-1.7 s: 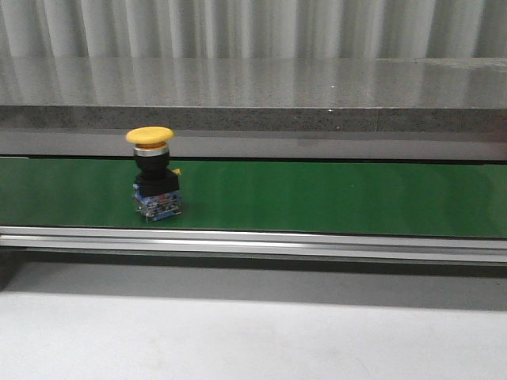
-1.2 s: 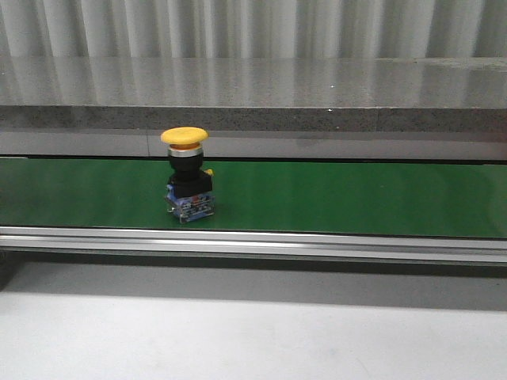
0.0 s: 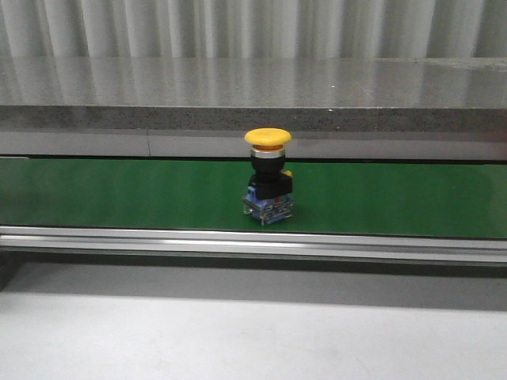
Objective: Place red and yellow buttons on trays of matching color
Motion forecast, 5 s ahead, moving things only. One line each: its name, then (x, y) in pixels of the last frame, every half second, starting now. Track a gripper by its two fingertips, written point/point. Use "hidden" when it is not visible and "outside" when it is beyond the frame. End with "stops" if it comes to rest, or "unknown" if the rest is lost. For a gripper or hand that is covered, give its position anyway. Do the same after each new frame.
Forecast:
yellow push button: (269, 176) (302, 177) (334, 178) (369, 179) (408, 162) (441, 124) hidden hidden hidden hidden hidden
red push button: hidden hidden hidden (26, 163) (57, 163) (87, 164) (117, 165) (148, 165) (180, 165) (212, 166) (243, 167)
robot's right gripper: outside outside outside (398, 102)/(453, 107) (382, 163)/(408, 161) (479, 74)/outside outside outside outside outside outside

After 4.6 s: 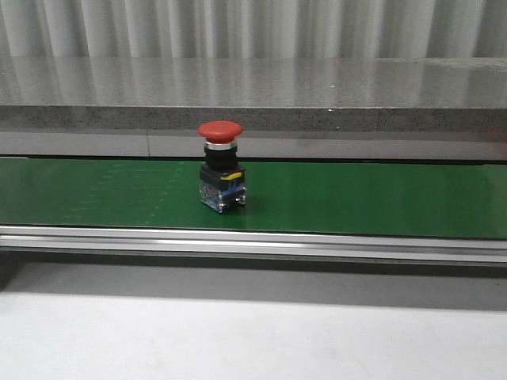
red push button: (222, 166) (253, 167) (285, 167) (317, 168) (349, 169) (382, 170) (389, 168) hidden hidden hidden hidden
robot's right gripper: outside outside outside (497, 74)/outside (416, 94)/(463, 100) (373, 155)/(409, 157) (383, 141)/(407, 142) outside outside outside outside

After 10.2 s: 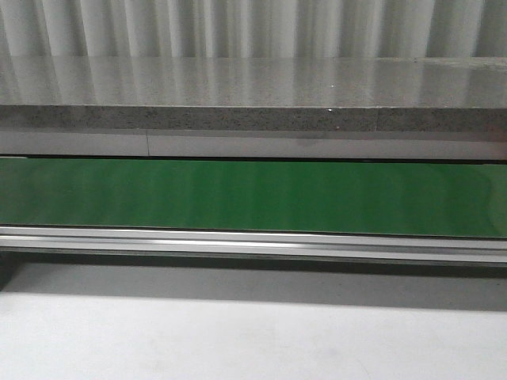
yellow push button: hidden hidden hidden hidden hidden hidden (3, 159) (17, 159) (42, 159) (73, 160) (103, 160)

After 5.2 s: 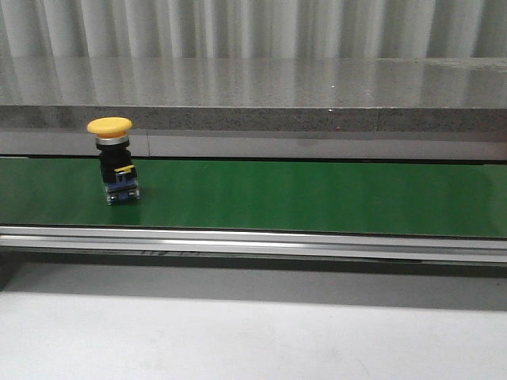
yellow push button: (116, 161) (145, 161) (177, 162) (208, 162) (241, 163) (268, 163) (299, 164) (330, 165) (383, 137) (414, 120) hidden
red push button: hidden hidden hidden hidden (4, 171) (19, 169) (48, 169) (78, 170) (110, 171) (142, 171) (174, 172)
robot's right gripper: outside outside outside outside outside outside (358, 84)/(398, 92) (314, 146)/(348, 148) (334, 139)/(359, 137) (457, 91)/(491, 89) outside

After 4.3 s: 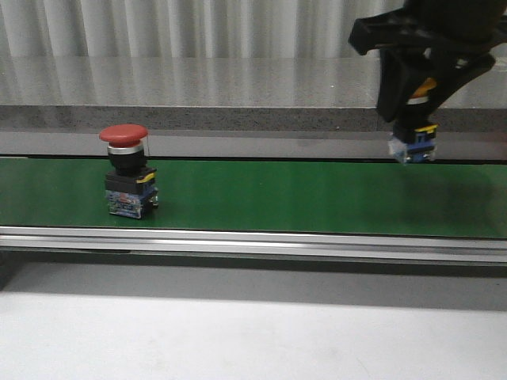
red push button: (129, 171) (161, 172) (193, 172) (227, 173) (262, 174) (296, 174) (332, 175) (366, 176) (400, 177) (431, 175) (448, 164)
robot's right gripper: (393, 105)/(423, 102) outside outside outside outside outside outside outside (459, 103)/outside (427, 141)/(465, 142) (432, 131)/(457, 130)

